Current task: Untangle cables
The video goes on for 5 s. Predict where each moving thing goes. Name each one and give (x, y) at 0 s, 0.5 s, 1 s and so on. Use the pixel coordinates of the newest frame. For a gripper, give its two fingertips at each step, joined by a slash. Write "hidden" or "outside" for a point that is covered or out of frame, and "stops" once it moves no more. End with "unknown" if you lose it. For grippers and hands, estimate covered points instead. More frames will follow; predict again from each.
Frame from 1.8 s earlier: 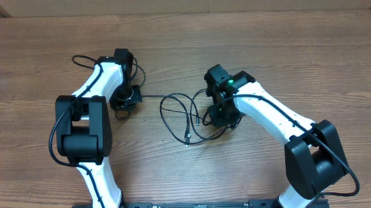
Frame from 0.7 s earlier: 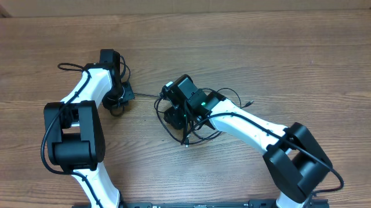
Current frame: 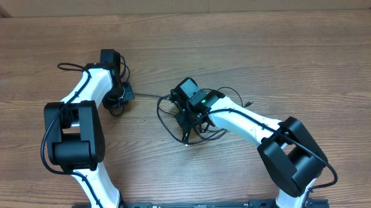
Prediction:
black cable with dark plugs: (139, 103) (133, 103) (128, 100) (125, 96) (123, 94) (122, 93) (116, 83) (97, 47) hidden hidden hidden
thick black cable with silver plugs: (191, 120) (201, 124) (216, 119) (221, 117) stops
thin black cable: (219, 109) (228, 120) (246, 112) (250, 104) (251, 101) stops
robot's left gripper: (123, 104)/(123, 104) (115, 105)/(115, 104) (112, 105)/(112, 105) (111, 105)/(112, 104) (113, 105)/(119, 102) (113, 107)/(120, 103) (115, 81)/(115, 81) (72, 3)/(72, 3) outside (58, 42)/(59, 42) (31, 76)/(31, 76)
robot's right gripper: (185, 120)/(185, 120) (220, 118)/(221, 118) (250, 106)/(250, 106) (271, 101)/(271, 101) (261, 97)/(267, 99) (240, 83)/(265, 92) stops

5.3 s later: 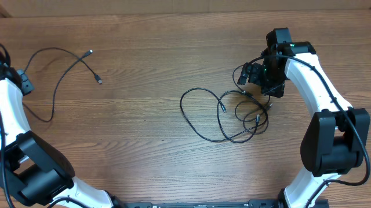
robot's left gripper: (6, 95)/(18, 89) (21, 86)/(30, 81) (52, 87)/(52, 87) (107, 95)/(107, 95) (160, 111)/(161, 111) (195, 113)/(199, 114) (197, 114)/(202, 116) stops

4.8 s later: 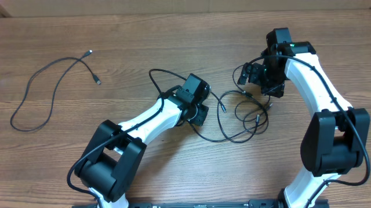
robot's left gripper: (195, 113)/(203, 116) (195, 113)/(203, 116) (195, 113)/(203, 116) (195, 113)/(203, 116) (195, 113)/(203, 116) (194, 113)/(203, 116) (193, 113)/(204, 117) (192, 112)/(205, 117) (196, 113)/(214, 120) stops

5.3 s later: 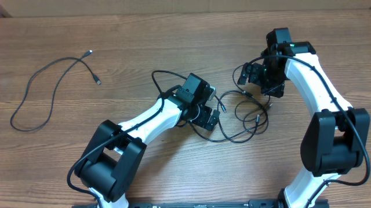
thick black cable with silver plugs: (224, 116) (224, 116) (224, 116) (224, 116) (224, 116) (224, 116) (224, 116) (224, 116) (224, 116) (222, 117) (210, 122)
robot's left gripper: (194, 112)/(217, 121) (194, 112)/(217, 121) (194, 112)/(217, 121) (194, 112)/(217, 121) (194, 112)/(217, 121) (194, 112)/(217, 121) (193, 114)/(216, 123) (184, 119)/(201, 121) (179, 122)/(192, 123) (176, 122)/(192, 123) (157, 122)/(182, 123)
robot's right gripper: (240, 83)/(264, 92) (240, 83)/(264, 92) (240, 83)/(264, 92) (240, 83)/(264, 92) (240, 83)/(264, 92) (240, 83)/(264, 92) (236, 87)/(260, 97) (244, 100)/(252, 104) (244, 118)/(259, 124) (255, 126)/(258, 127) (234, 119)/(234, 119)

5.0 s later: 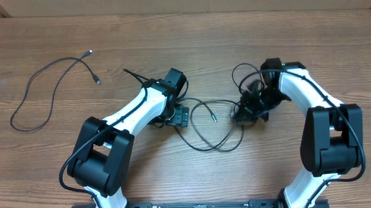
thick black cable with silver plugs: (210, 122) (224, 107) (242, 87) (231, 65) (240, 77) (244, 90) (228, 105) (217, 114) (214, 117) (213, 120) (211, 121)
thin black cable: (247, 98) (247, 88) (245, 96) (240, 92) (243, 92) stops
robot's left gripper: (157, 122)/(182, 123) (146, 121)/(172, 119) (150, 120)/(176, 118) (161, 121)/(185, 121) (162, 118)/(187, 118) (164, 118)/(188, 118) (179, 115)/(200, 114) (182, 115)/(204, 113) (189, 115)/(206, 111) (188, 112)/(205, 107) (191, 108)/(204, 100)
robot's right gripper: (234, 119)/(234, 119) (243, 72)/(243, 72) (261, 45)/(261, 45) (242, 25)/(242, 25) (271, 25)/(271, 25) (274, 69)/(274, 69) (246, 109)/(246, 109) (228, 139)/(228, 139) (226, 148)/(226, 148) (224, 157)/(224, 157) (224, 157)/(224, 157)

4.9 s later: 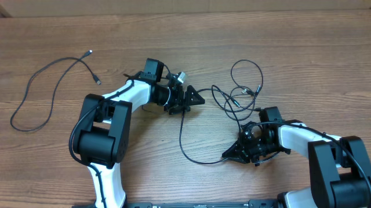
thick black cable with silver plugs: (212, 121) (207, 123) (204, 124) (203, 124) (200, 127) (194, 137) (180, 128) (165, 116) (141, 104) (109, 78) (106, 89)
thin black cable: (245, 92) (245, 92) (245, 92) (245, 92) (244, 92) (242, 92) (232, 94) (221, 96) stops
robot's left gripper: (190, 109)/(204, 101) (196, 103)/(207, 94) (201, 99)/(208, 88) (200, 97)/(205, 89) (199, 103)/(199, 103) (188, 116)/(188, 116) (173, 112)/(173, 112) (172, 94)/(173, 95) (149, 85)/(149, 85) (106, 55)/(106, 55) (88, 73)/(89, 73)
robot's right gripper: (224, 157)/(224, 157) (215, 163)/(215, 163) (204, 168)/(204, 168) (203, 167)/(203, 167) (202, 166)/(204, 166) (200, 159)/(209, 165) (204, 135)/(213, 142) (214, 122)/(226, 127) (217, 115)/(238, 126) stops

